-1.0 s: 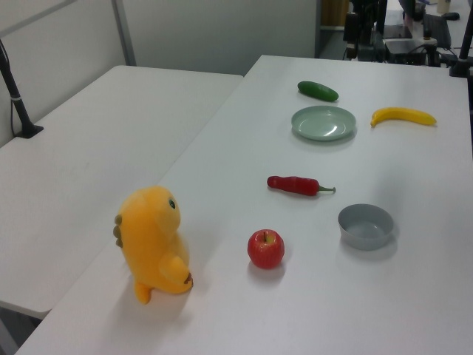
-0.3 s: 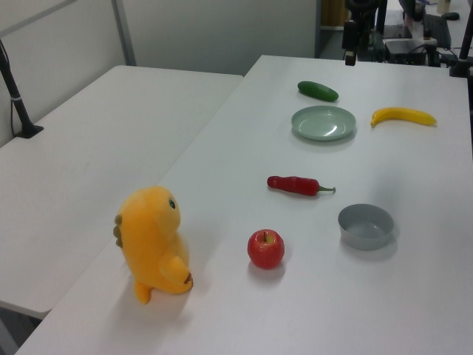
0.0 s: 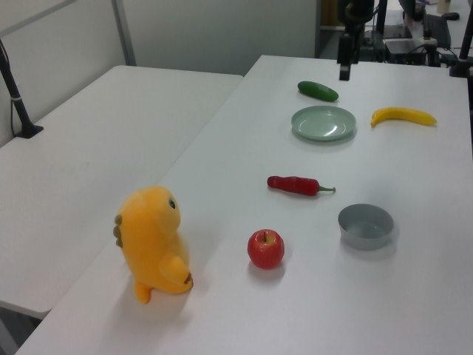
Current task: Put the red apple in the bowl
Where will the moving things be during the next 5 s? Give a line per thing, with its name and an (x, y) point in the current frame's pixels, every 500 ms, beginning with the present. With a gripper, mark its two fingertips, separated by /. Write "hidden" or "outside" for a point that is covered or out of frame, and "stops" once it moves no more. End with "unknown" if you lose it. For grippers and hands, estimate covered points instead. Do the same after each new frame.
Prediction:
red apple: (266, 248) (266, 248) (266, 248) (266, 248) (266, 248) (266, 248) (263, 242) (256, 225) (277, 177) (347, 177) (378, 198)
gripper: (354, 65)/(345, 81) (309, 117)/(298, 134) (300, 174)/(285, 193) (282, 203)/(266, 224) (279, 222)/(264, 246) (272, 230)/(256, 254) (267, 235)/(257, 254) (261, 219)/(250, 236) (277, 164)/(269, 181) (342, 162)/(342, 180) (377, 187)/(380, 207)

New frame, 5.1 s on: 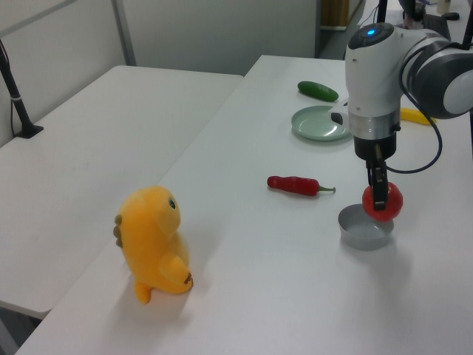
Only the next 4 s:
red apple: (382, 201) (366, 216) (363, 219) (368, 222) stops
gripper: (376, 189)/(379, 209) (360, 204)/(363, 223) (358, 207)/(360, 226) (357, 200)/(360, 227) (346, 177)/(347, 202) (350, 130)/(341, 151) (352, 92)/(335, 108) (355, 73)/(338, 87) (356, 73)/(340, 87)

